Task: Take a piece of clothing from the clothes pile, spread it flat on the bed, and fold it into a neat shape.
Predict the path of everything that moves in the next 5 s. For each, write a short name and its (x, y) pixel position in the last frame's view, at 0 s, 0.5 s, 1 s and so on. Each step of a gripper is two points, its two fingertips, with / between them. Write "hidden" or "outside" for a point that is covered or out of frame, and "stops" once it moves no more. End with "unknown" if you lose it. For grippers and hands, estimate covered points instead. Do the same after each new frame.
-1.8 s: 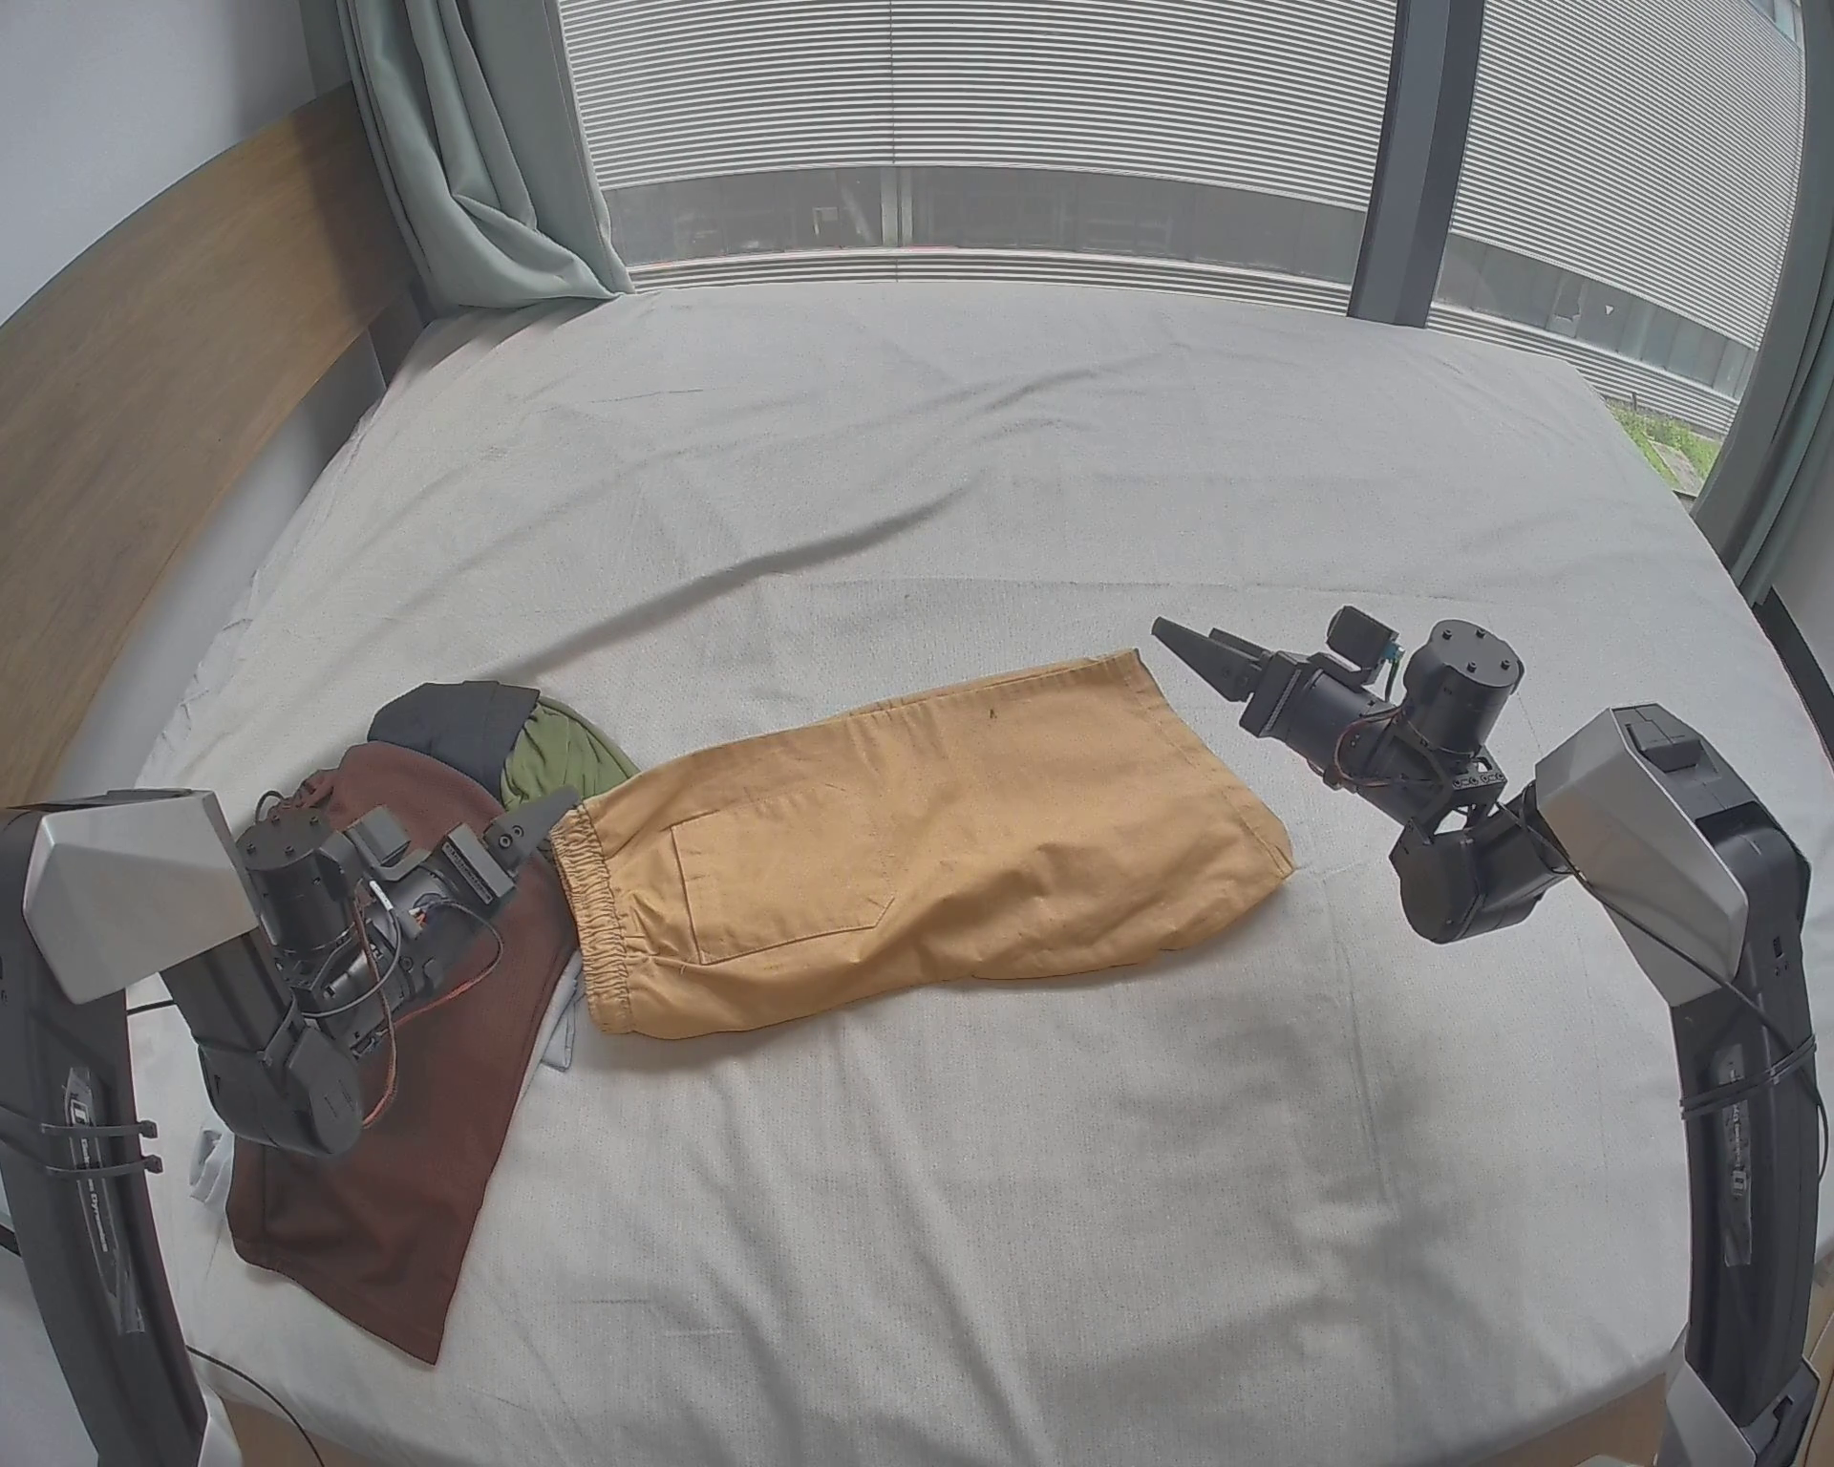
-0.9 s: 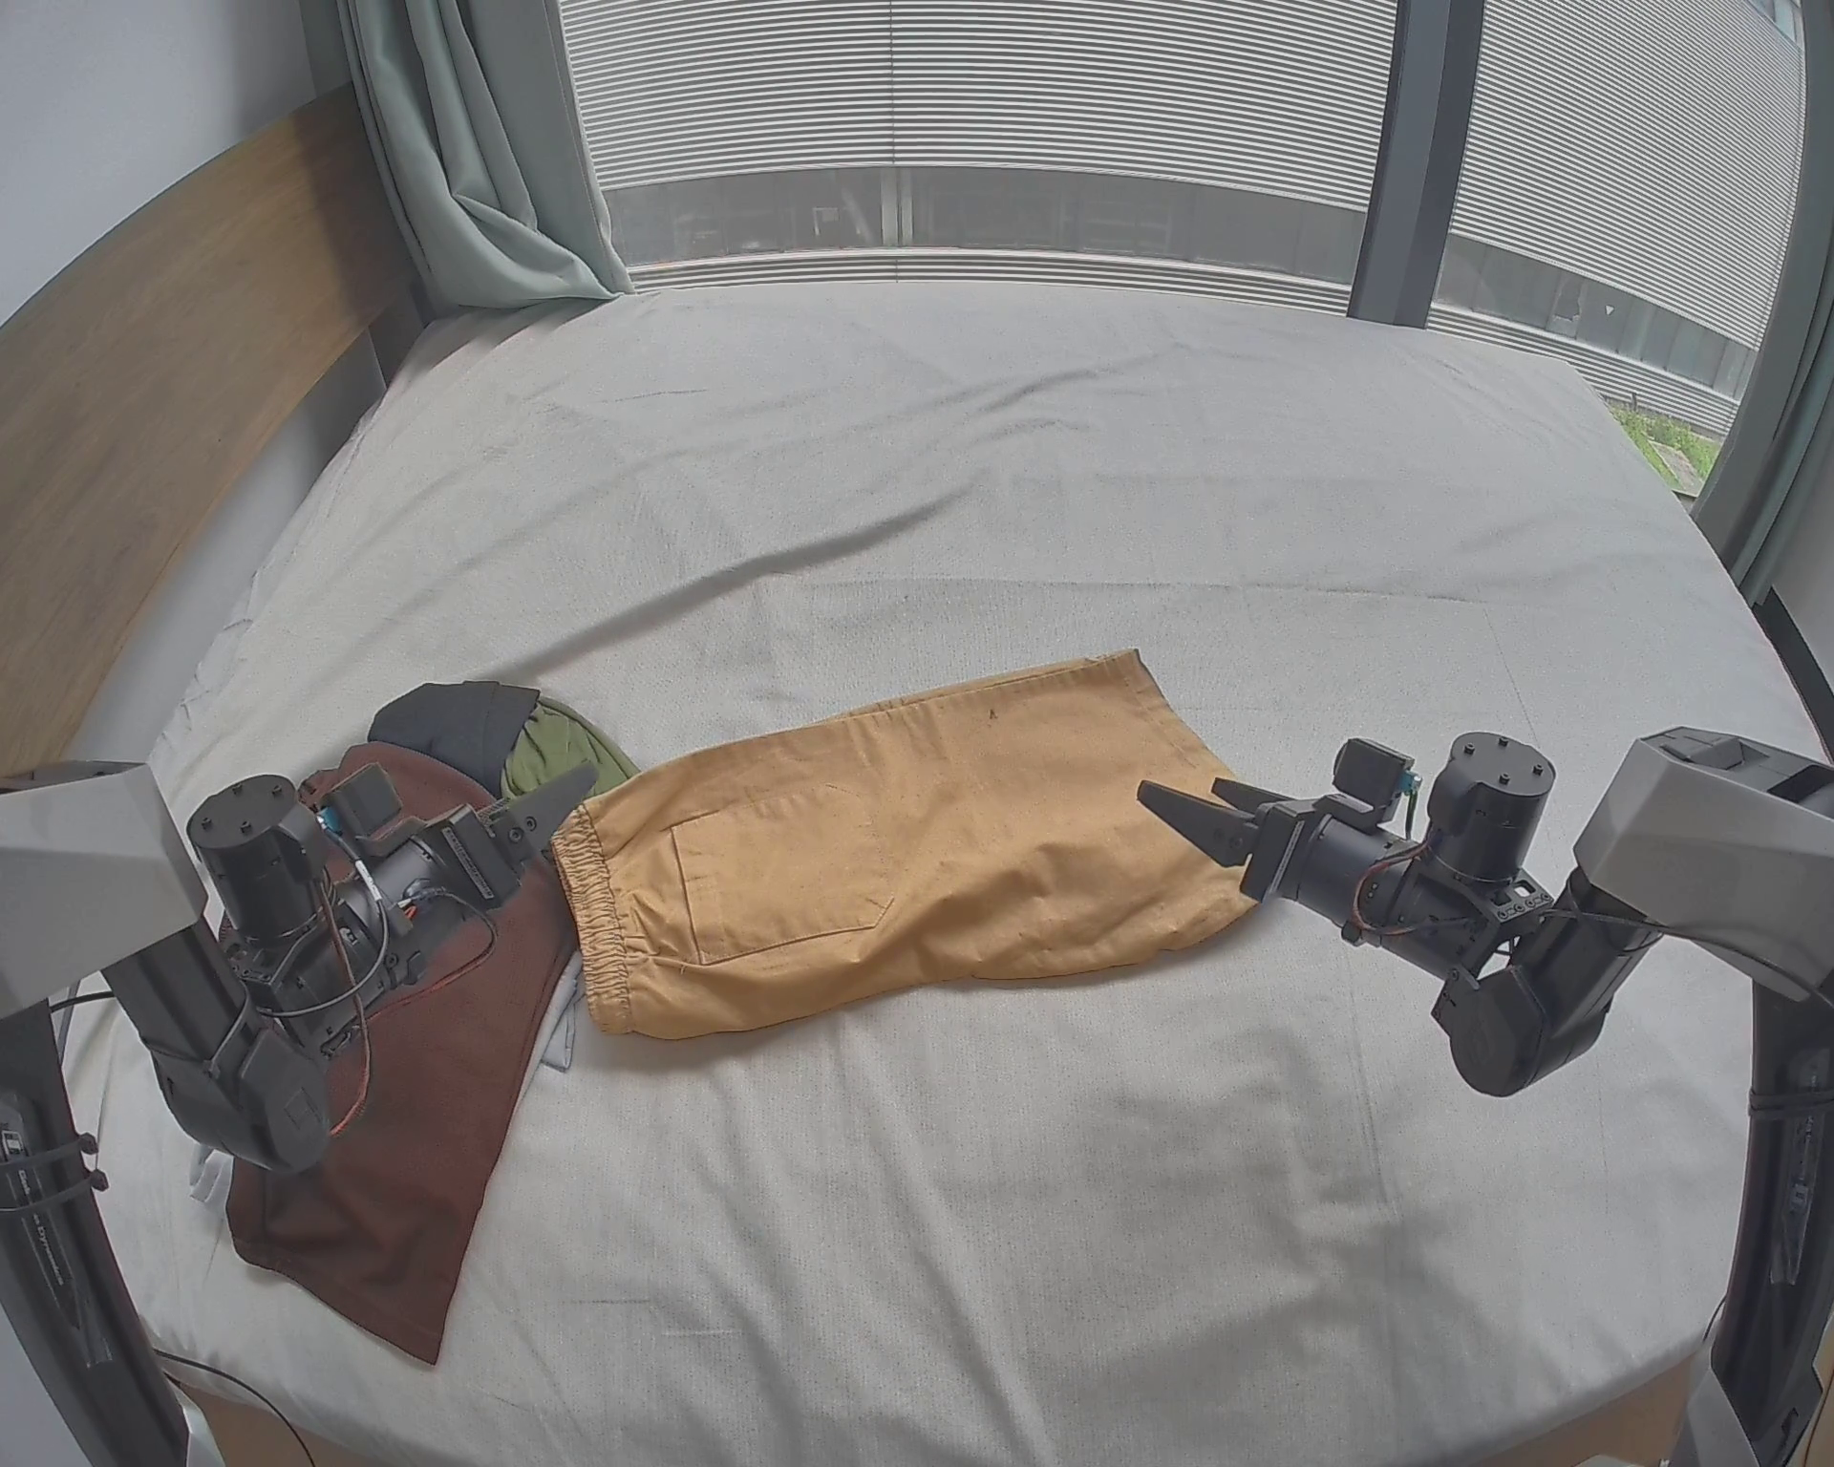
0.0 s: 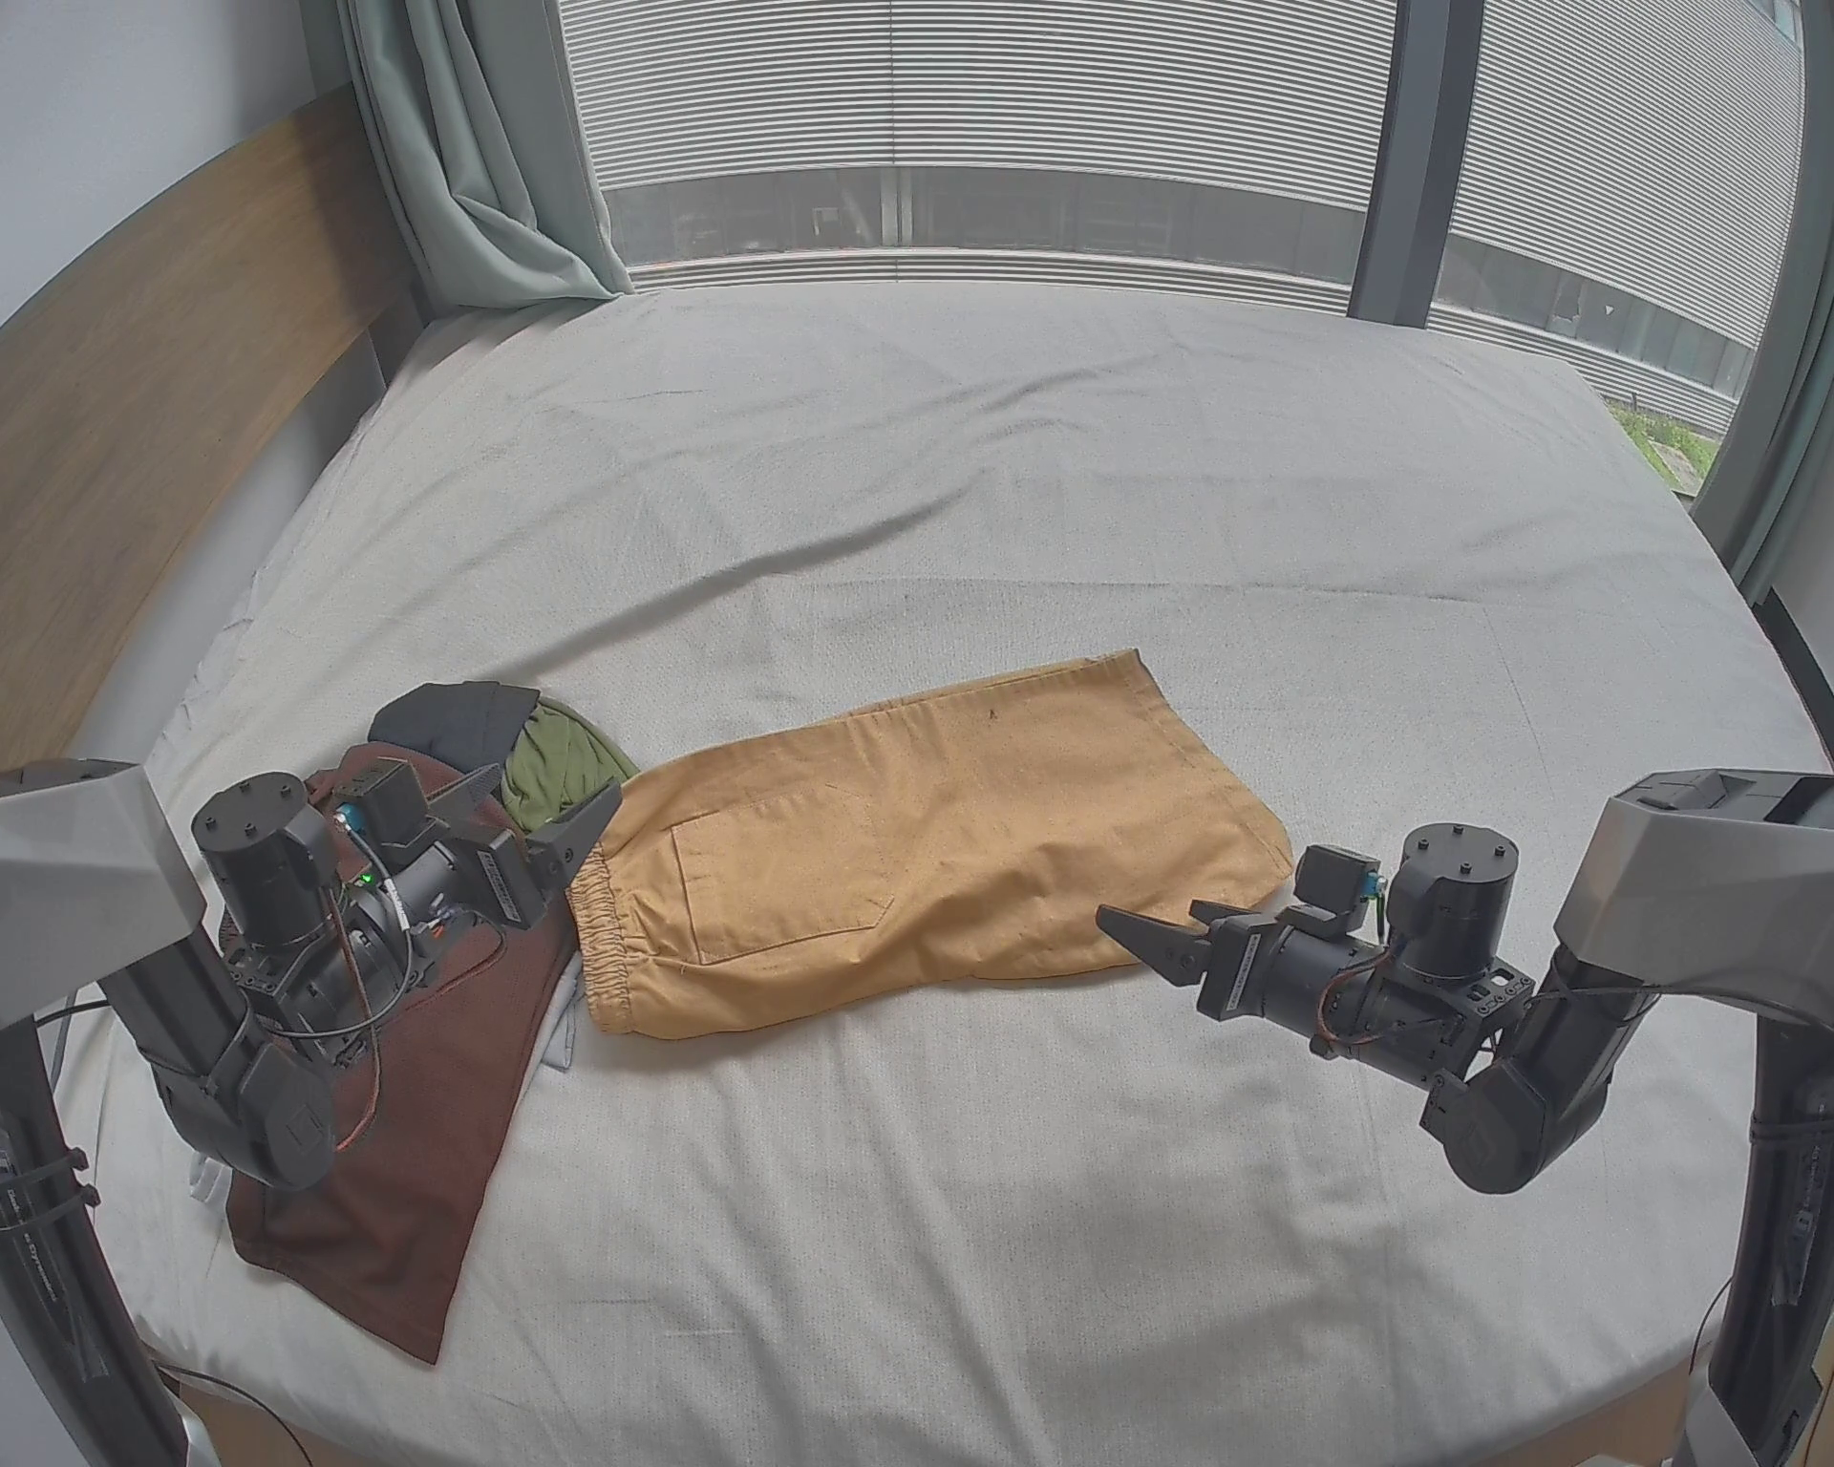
tan shorts: (917, 851) (917, 851) (917, 851) (917, 851) (917, 851) (917, 851) (917, 851) (920, 854) (945, 889) (981, 943) (1017, 997)
robot's right gripper: (1104, 907)/(1195, 901) (1104, 952)/(1197, 947) (1109, 977)/(1199, 975) (1101, 994)/(1188, 998) (1075, 967)/(1160, 980) (1047, 899)/(1129, 926) (1032, 895)/(1115, 923) (1079, 924)/(1084, 926) (1103, 950)/(1108, 952) (1145, 1006)/(1150, 1008) (1185, 1108)/(1190, 1108)

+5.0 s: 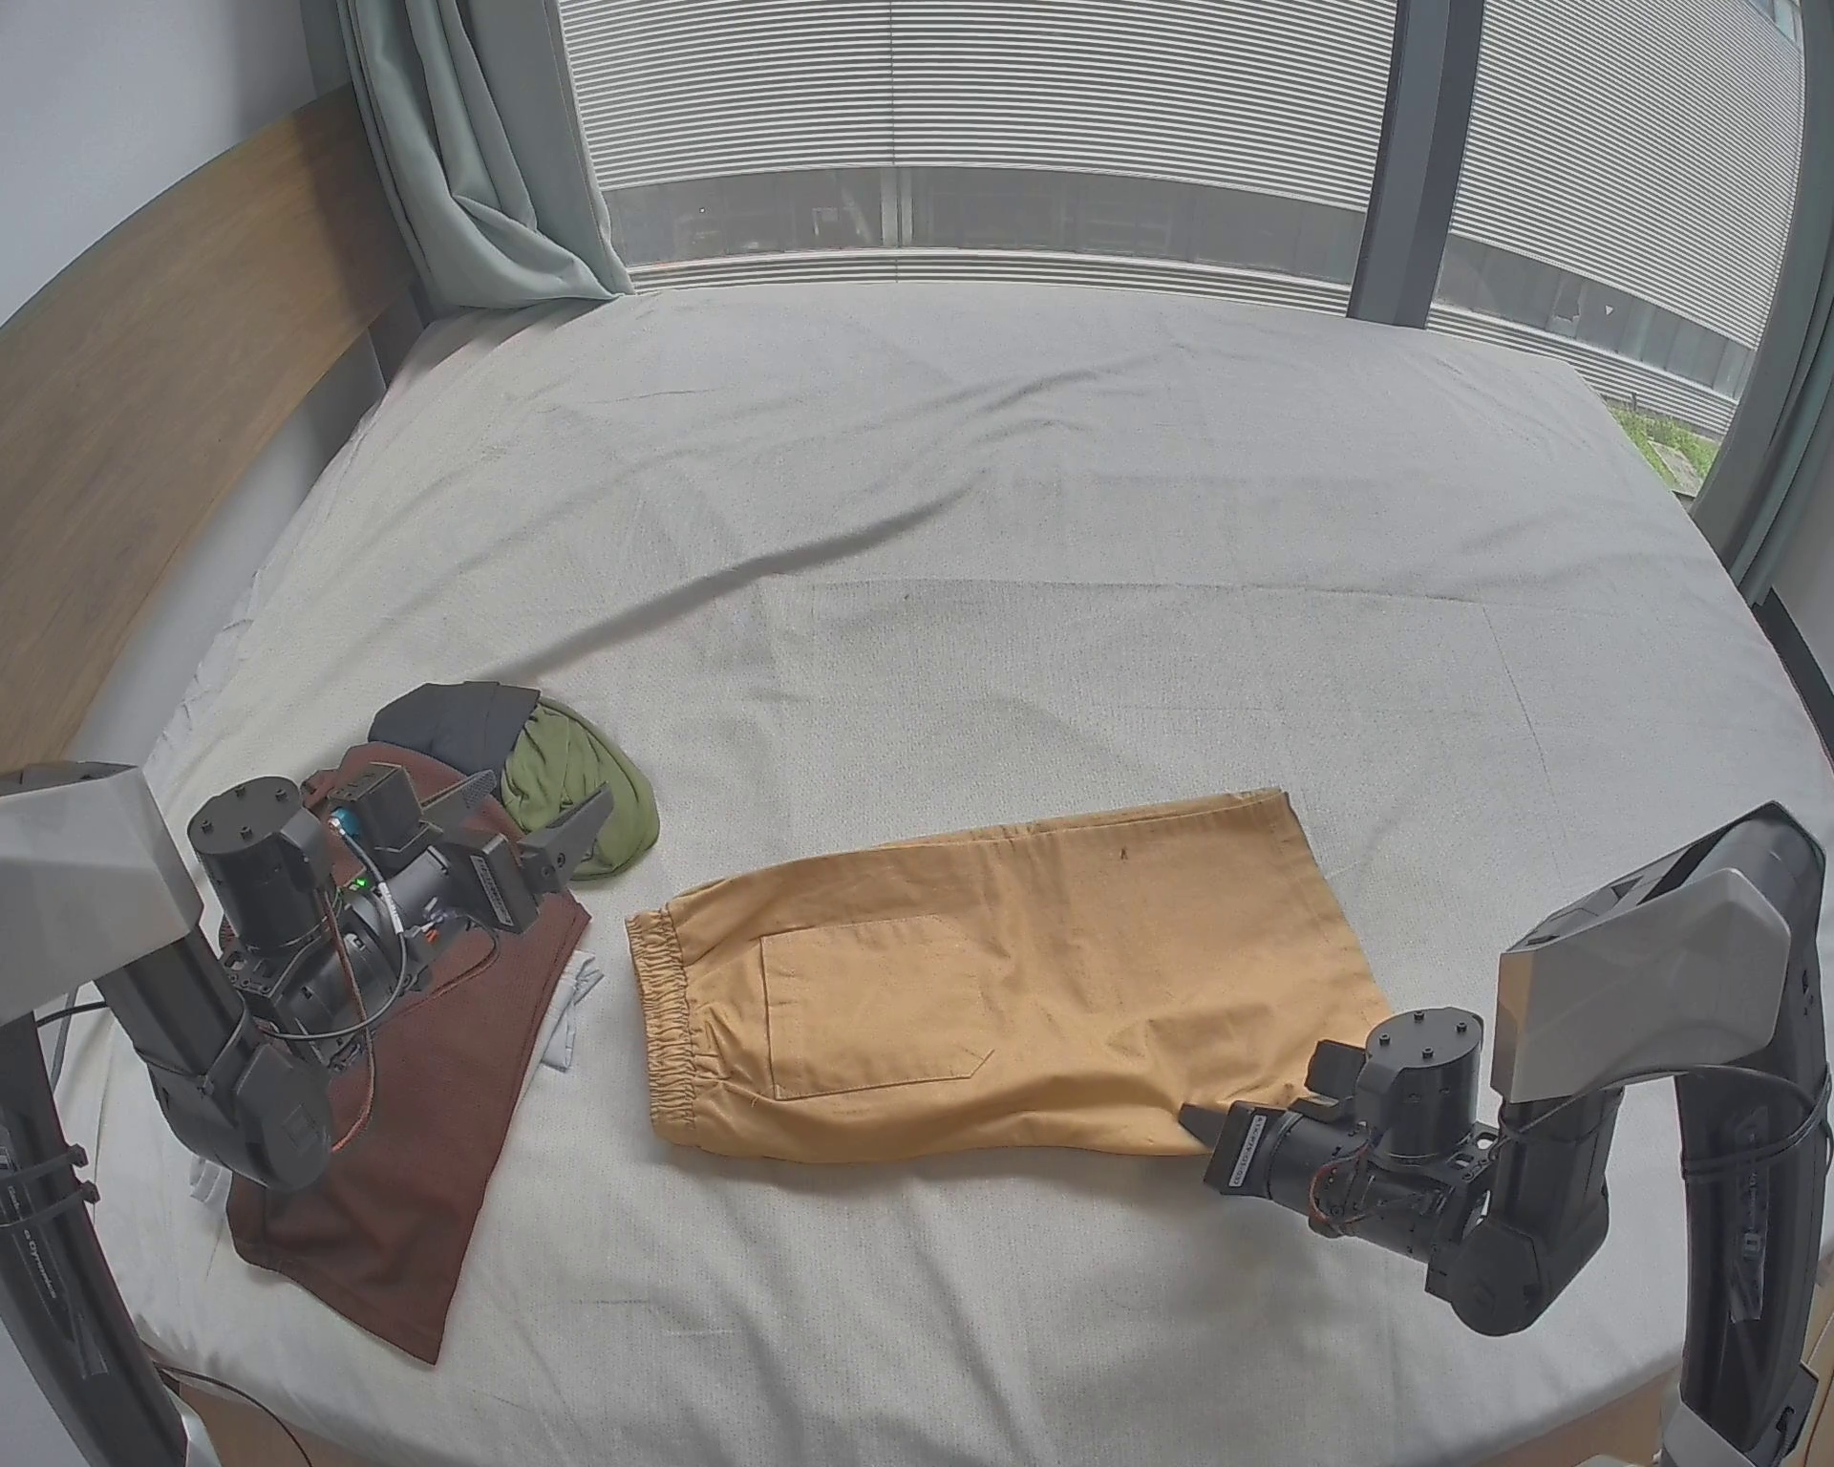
robot's left gripper: (495, 784)/(607, 799) (520, 787)/(625, 798) (531, 795)/(633, 810) (547, 829)/(647, 848) (548, 846)/(641, 869) (547, 862)/(640, 885) (561, 892)/(652, 910) (586, 965)/(674, 976) (609, 1026)/(696, 1033) (652, 1084)/(738, 1090) (691, 1095)/(772, 1081)
robot's right gripper: (1185, 1108)/(1190, 1108) (1165, 1116)/(1208, 1120) (1084, 1190)/(1193, 1183) (1063, 1120)/(1167, 1110) (1162, 985)/(1238, 984) (1308, 848)/(1357, 856) (1306, 845)/(1355, 852) (1296, 863)/(1347, 870) (1282, 885)/(1338, 889) (1269, 913)/(1326, 914) (1255, 933)/(1314, 931)

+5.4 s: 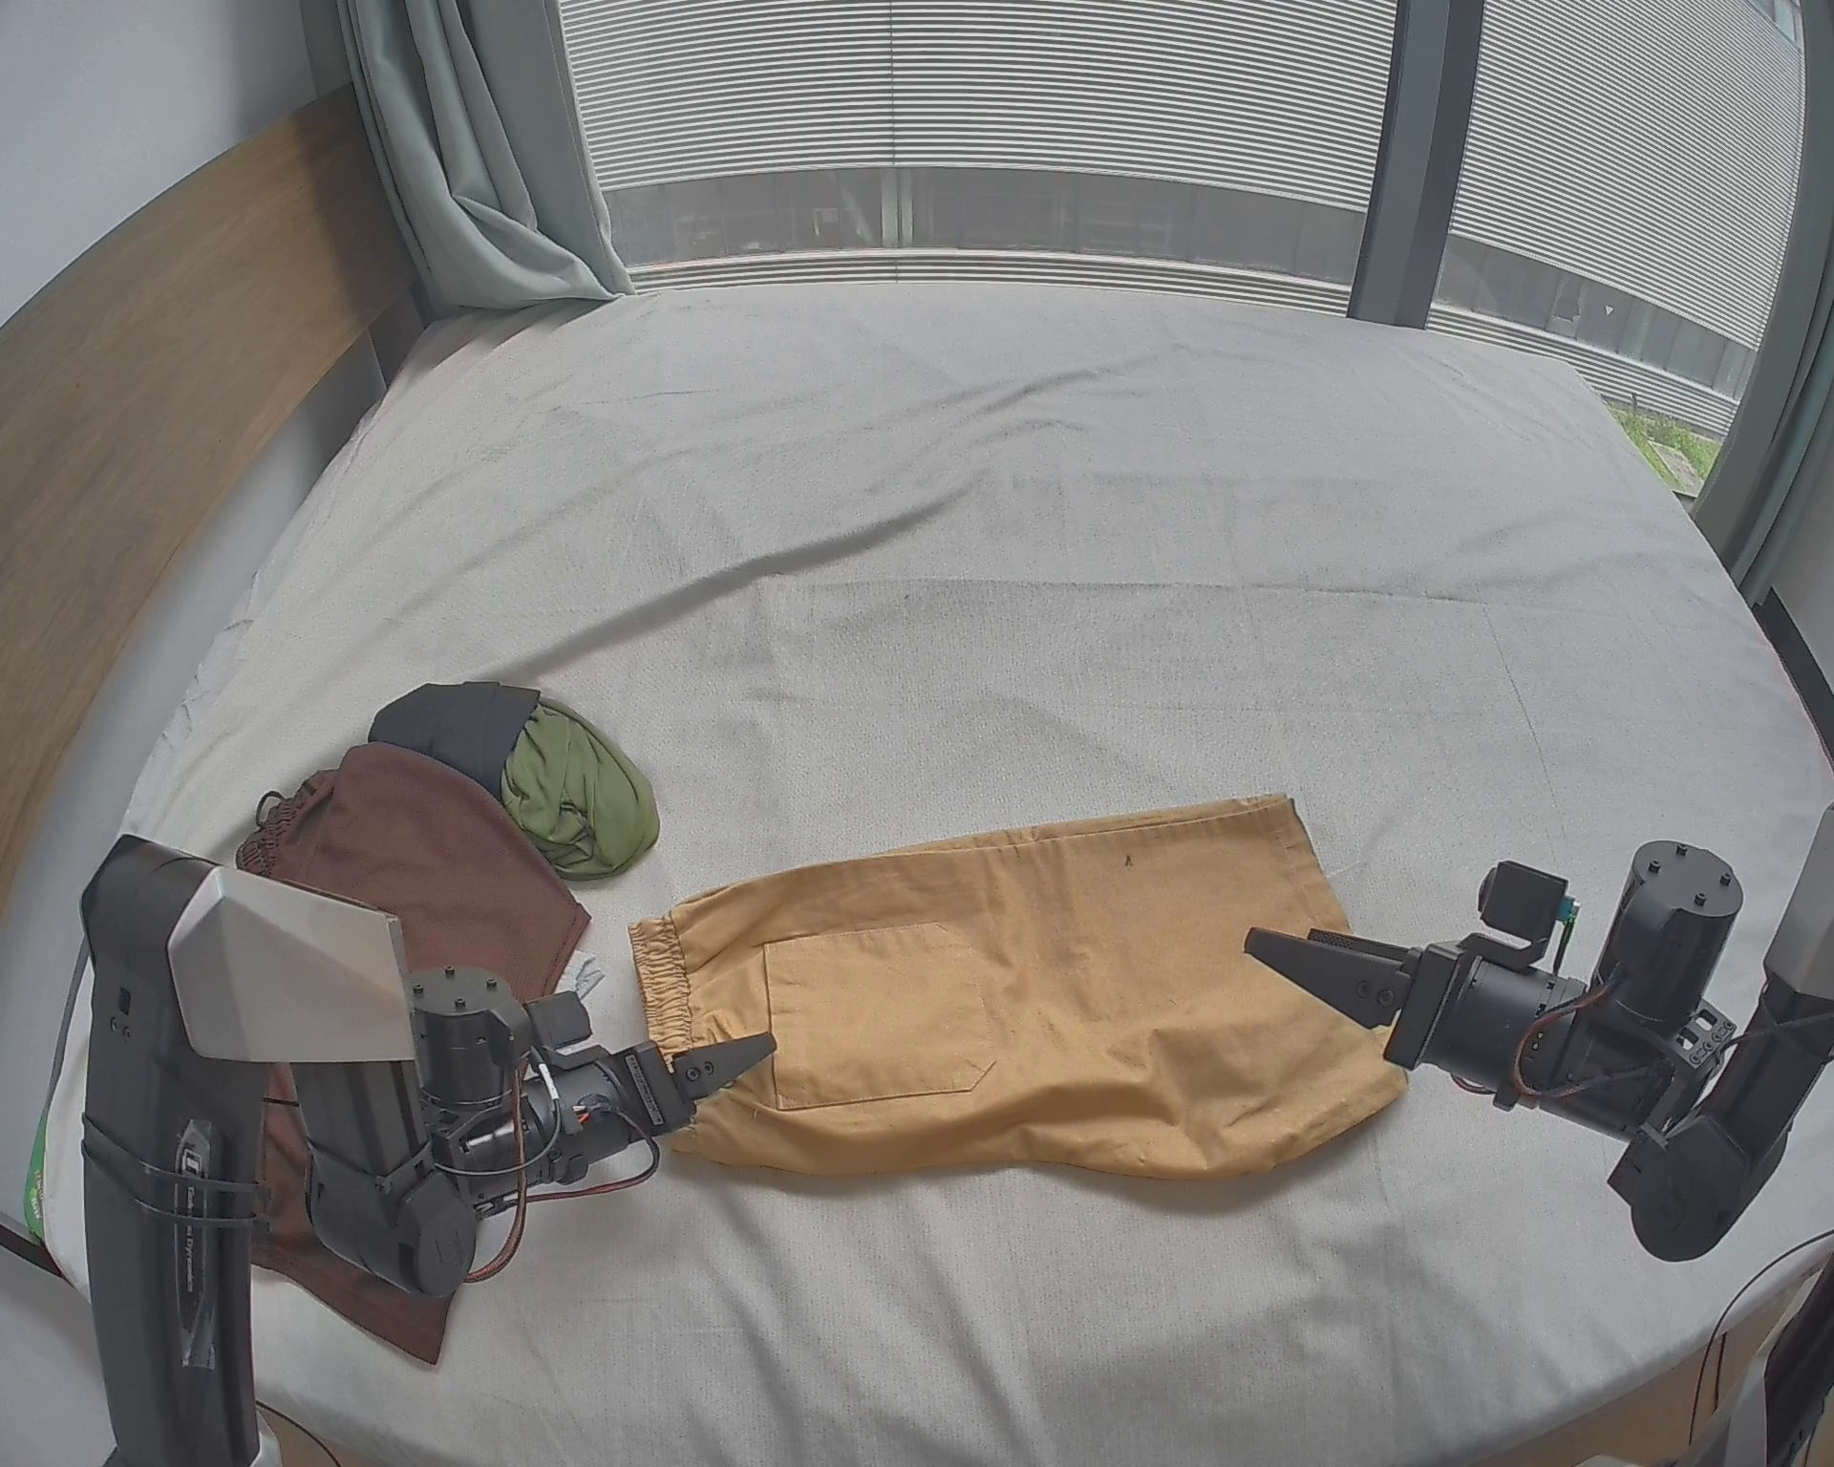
tan shorts: (1026, 1006) (1022, 1002) (1018, 998) (1013, 997) (1002, 997) (980, 999) (943, 1004) (905, 1010) (865, 1017) (881, 1016) (901, 1014)
robot's left gripper: (691, 1071)/(770, 1045) (719, 1057)/(751, 1047) (720, 1030)/(729, 1027) (716, 1026)/(725, 1023) (700, 1006)/(710, 1004) (672, 1004)/(681, 1003) (630, 1003)/(638, 1001) (580, 1009)/(587, 1007) (543, 999)/(550, 997) (563, 975)/(571, 973) (623, 940)/(631, 939)
robot's right gripper: (1253, 935)/(1313, 933) (1254, 932)/(1314, 930) (1251, 942)/(1311, 940) (1246, 955)/(1310, 947) (1246, 960)/(1310, 952) stops

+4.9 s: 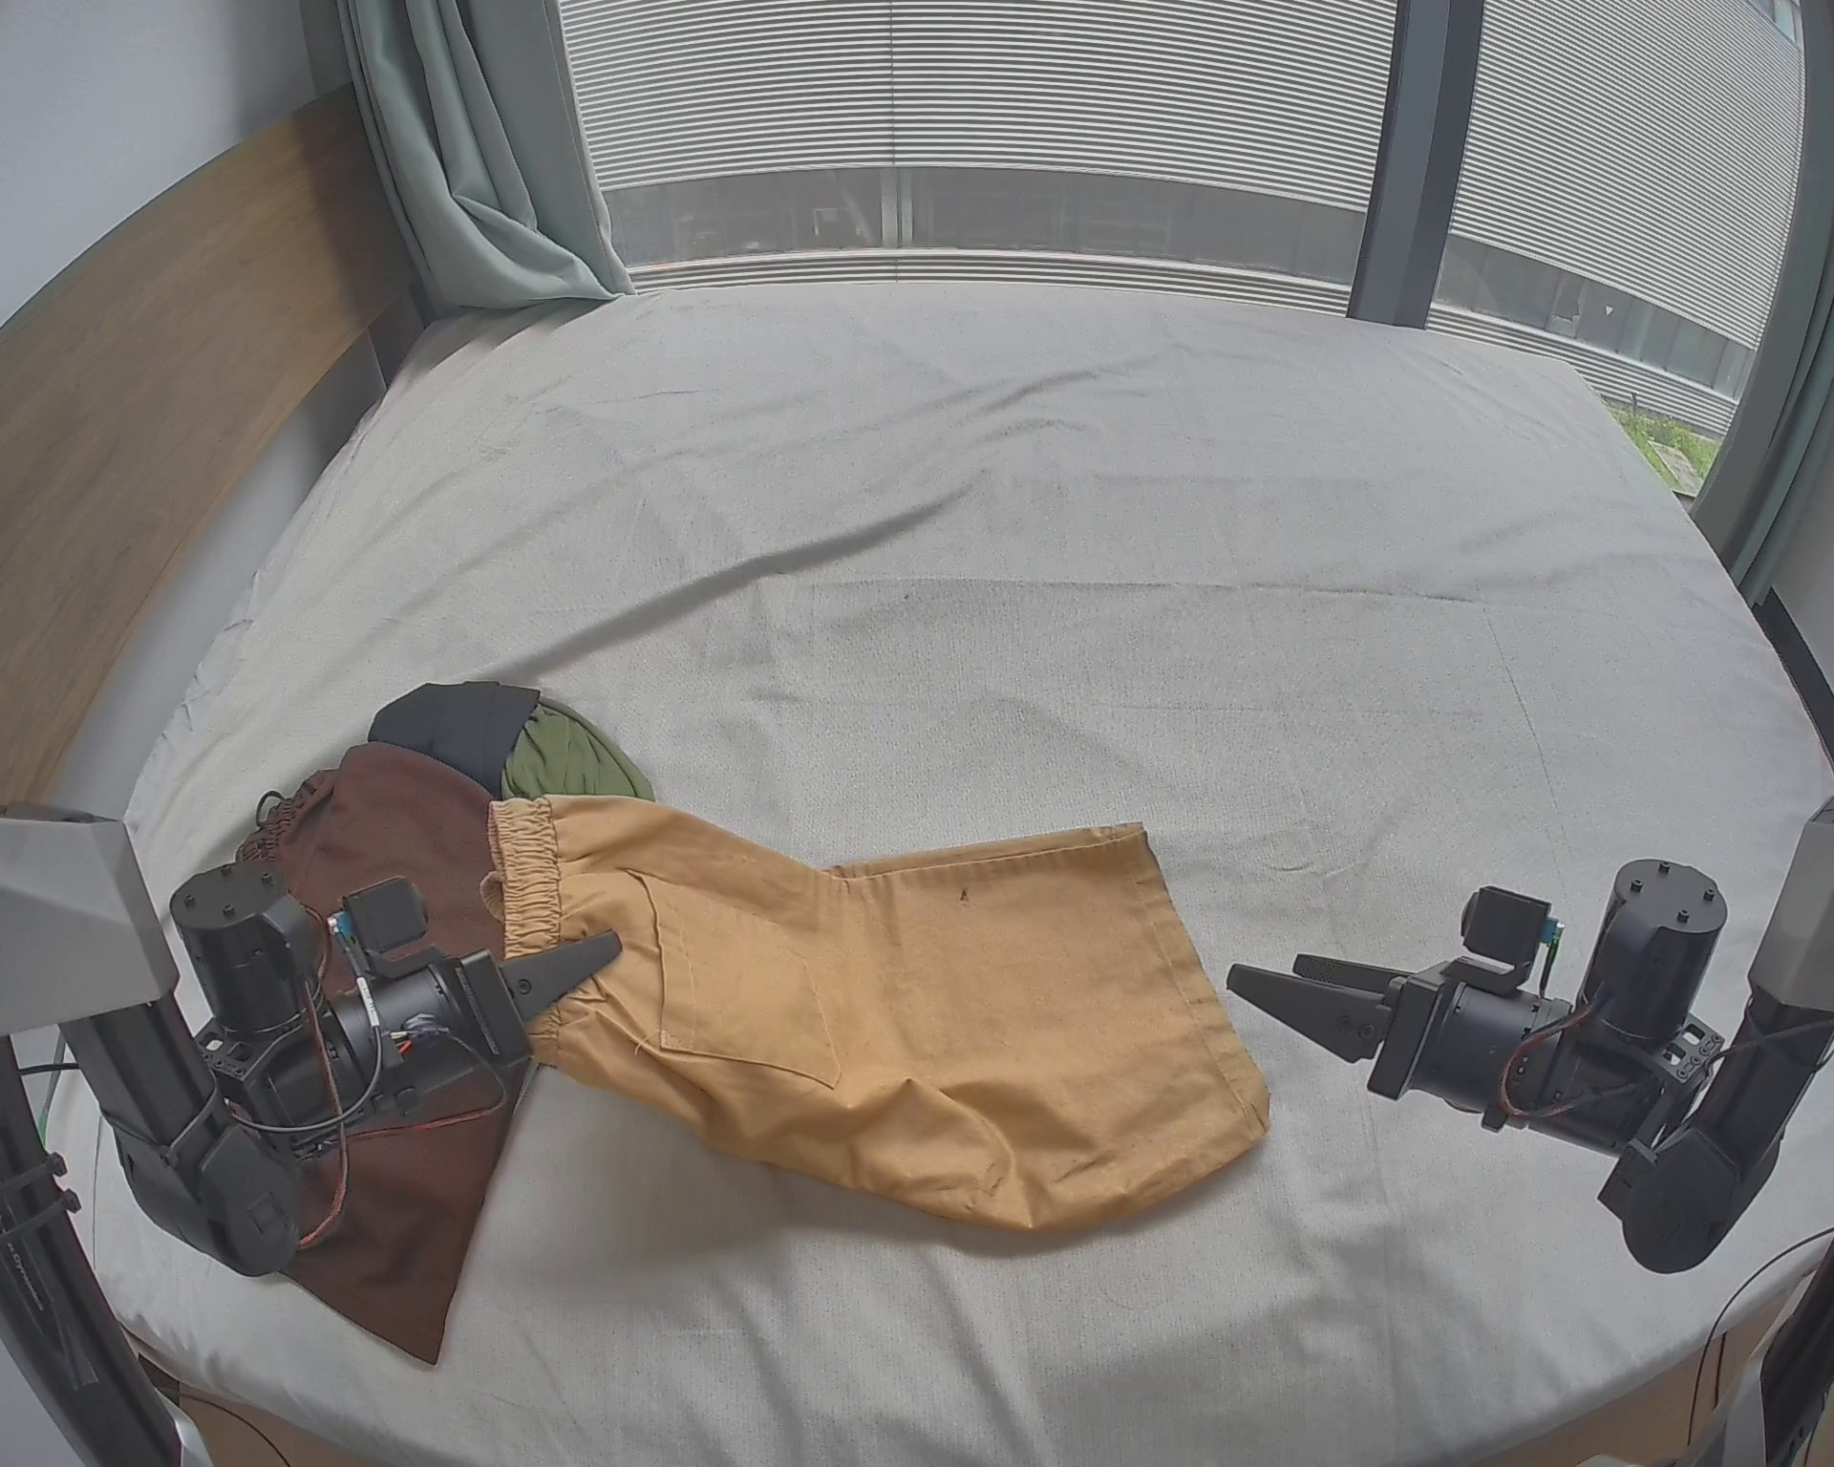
tan shorts: (894, 1014) (928, 1011) (964, 1011) (1000, 1011) (1023, 1015) (1032, 1024) (1036, 1029) stops
robot's left gripper: (609, 946)/(617, 945) (692, 916)/(700, 915) (789, 938)/(799, 938) (876, 925)/(886, 924) (939, 953)/(949, 953) (1008, 985)/(1019, 984) (1003, 992)/(1056, 991) (1007, 986)/(1111, 995) (1066, 982)/(1176, 997) (1117, 986)/(1236, 1009) (962, 876)/(1070, 883)
robot's right gripper: (1235, 971)/(1299, 958) (1236, 968)/(1300, 955) (1237, 965)/(1301, 953) (1237, 963)/(1300, 950) (1236, 962)/(1299, 949) (1238, 956)/(1302, 944) (1242, 948)/(1305, 937) (1240, 954)/(1303, 943) (1235, 964)/(1299, 953) (1222, 993)/(1290, 985) (1210, 1007)/(1279, 1001)

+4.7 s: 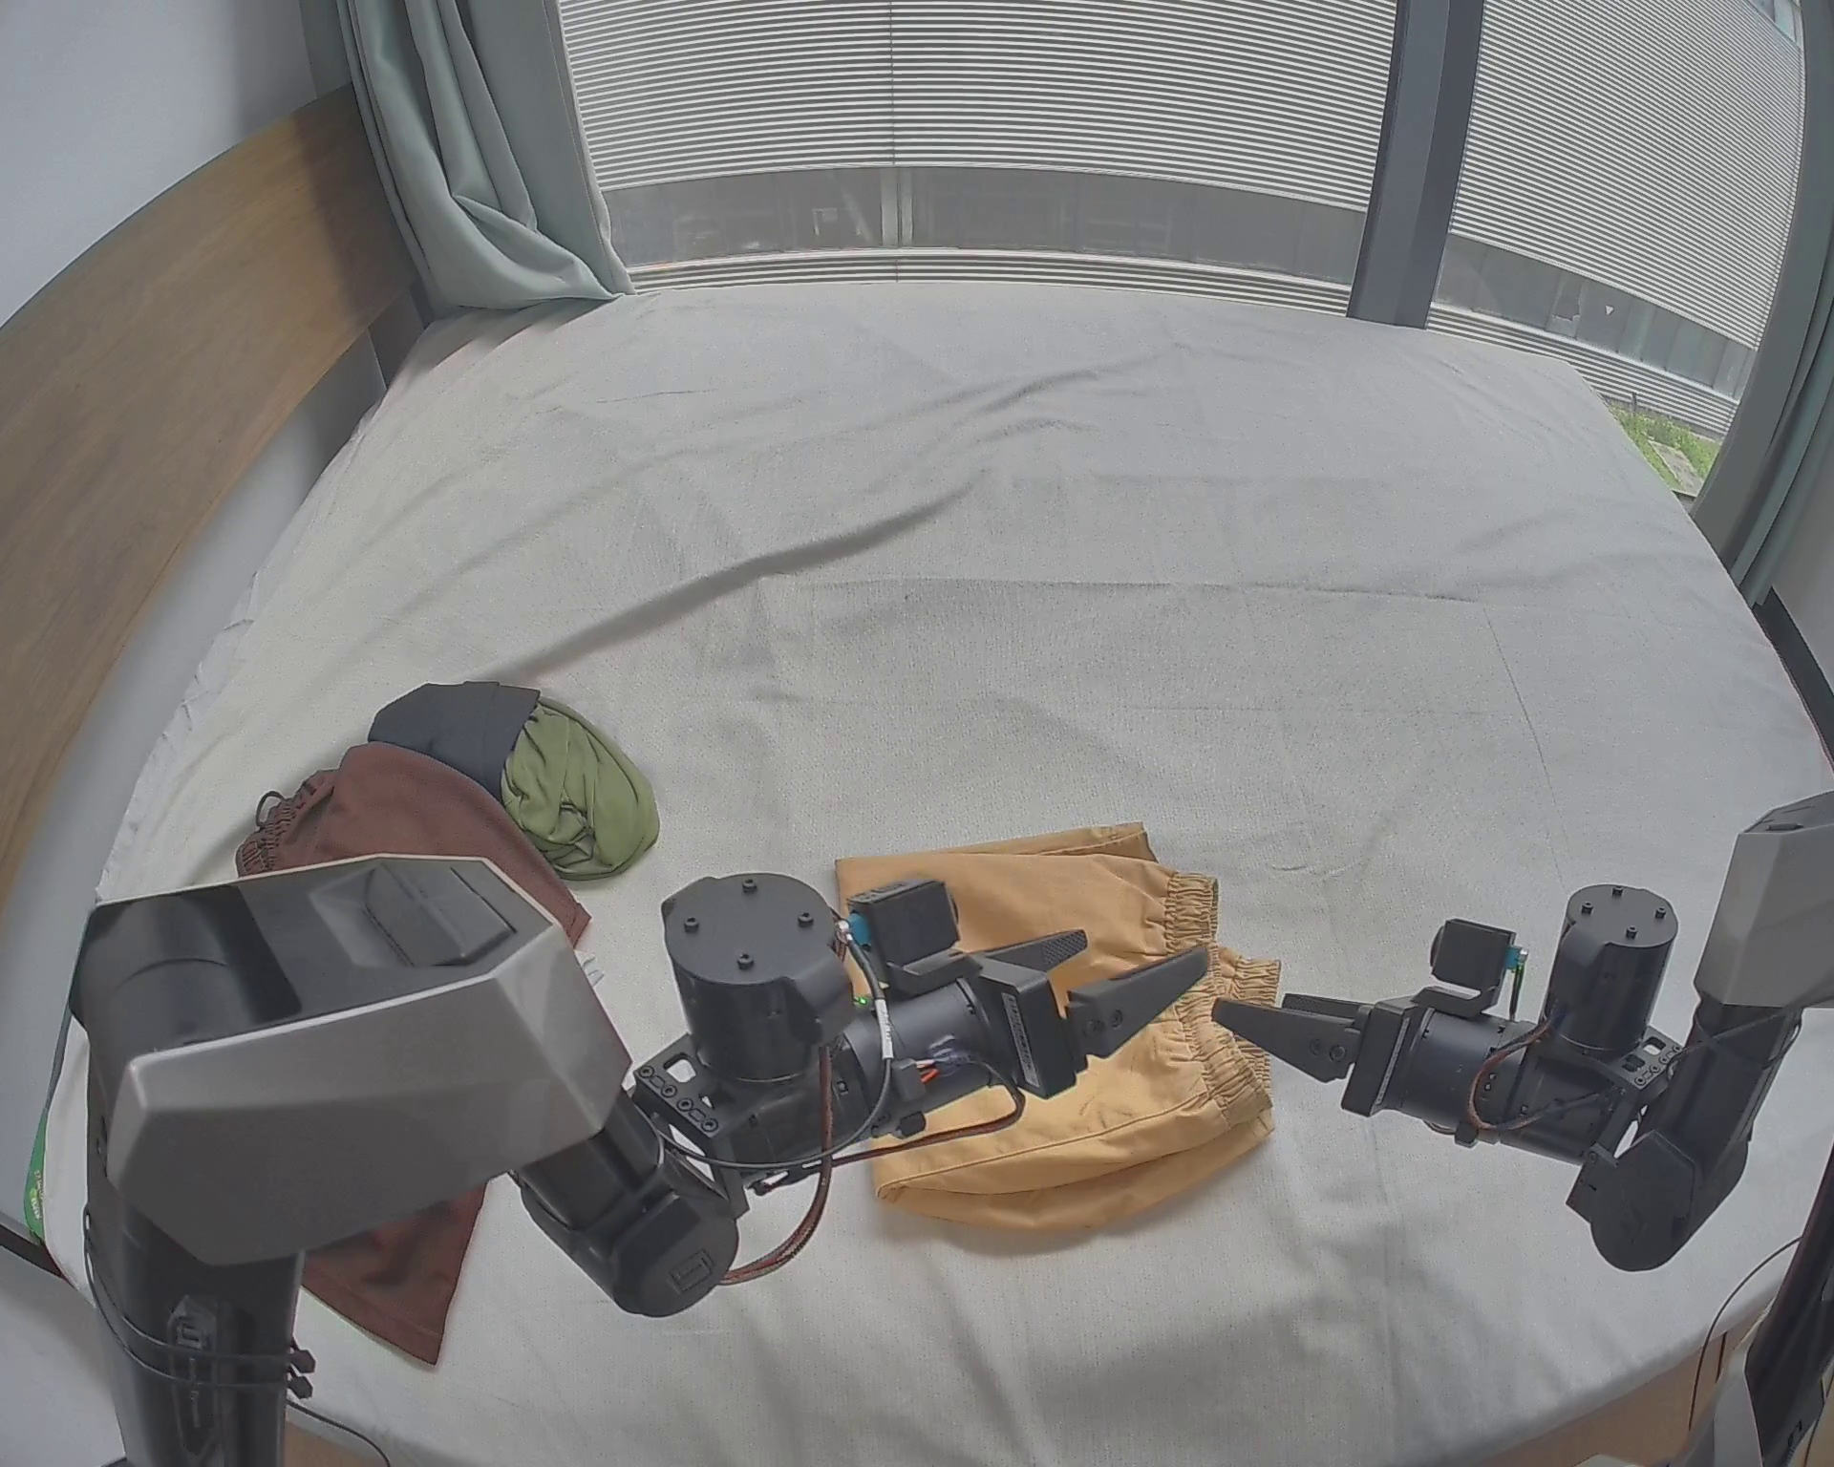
robot's left gripper: (1079, 939)/(1197, 958) (838, 882)/(933, 884) (693, 934)/(780, 967) (679, 955)/(771, 1010) (683, 956)/(774, 1012) (686, 962)/(778, 1018) (692, 967)/(784, 1024) (693, 966)/(785, 1024) (696, 968)/(789, 1026) (699, 973)/(791, 1032) (707, 986)/(800, 1047)
robot's right gripper: (1219, 1003)/(1287, 996) (1198, 995)/(1267, 991) (1160, 938)/(1234, 937) (1136, 916)/(1212, 912) (1160, 913)/(1180, 911) (1213, 887)/(1218, 887) (1208, 906)/(1219, 905) (1214, 914)/(1297, 910) (1236, 983)/(1319, 979) (1199, 1063)/(1278, 1066) (1138, 1074)/(1212, 1090)

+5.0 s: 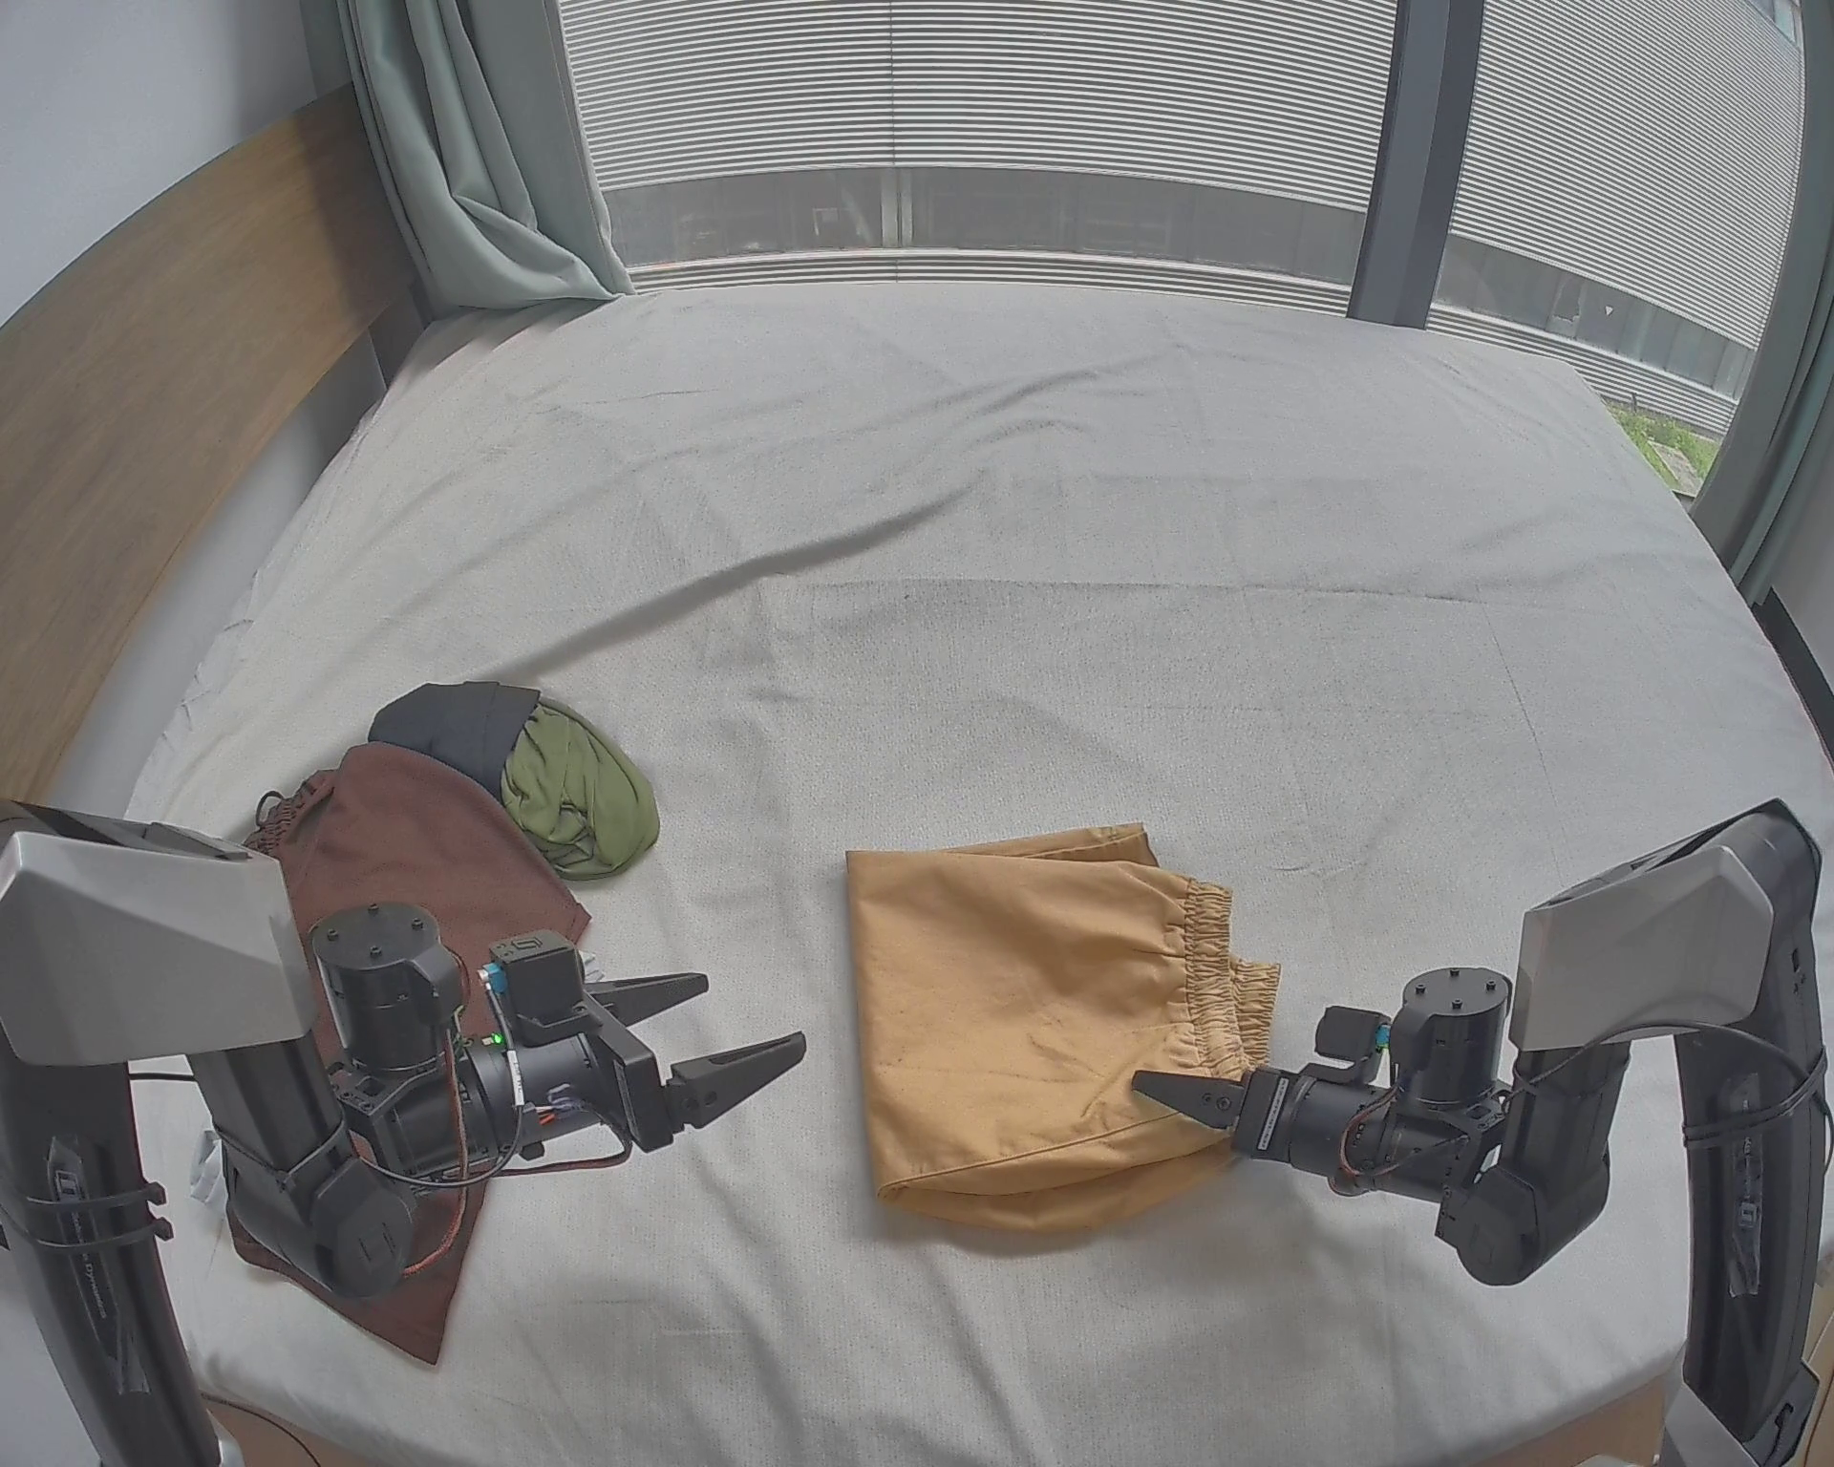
tan shorts: (1055, 1029) (1052, 1029) (1052, 1029) (1047, 1026) (1043, 1016) (1057, 981) (1068, 935) (1062, 843) (1032, 746) (1010, 753) (998, 723)
robot's left gripper: (707, 986)/(800, 1047) (708, 987)/(801, 1048) (708, 986)/(800, 1048) (702, 984)/(794, 1049) (699, 980)/(791, 1045) (685, 969)/(777, 1032) (680, 952)/(773, 1017) stops
robot's right gripper: (1138, 1074)/(1212, 1090) (1136, 1076)/(1201, 1089) (1161, 1086)/(1177, 1089) (1158, 1084)/(1174, 1087) (1144, 1049)/(1159, 1051) (1146, 980)/(1158, 981) (1147, 885)/(1158, 885) (1136, 760)/(1142, 763) (1109, 642)/(1112, 649) (1076, 669)/(1081, 676) (1065, 639)/(1071, 647)

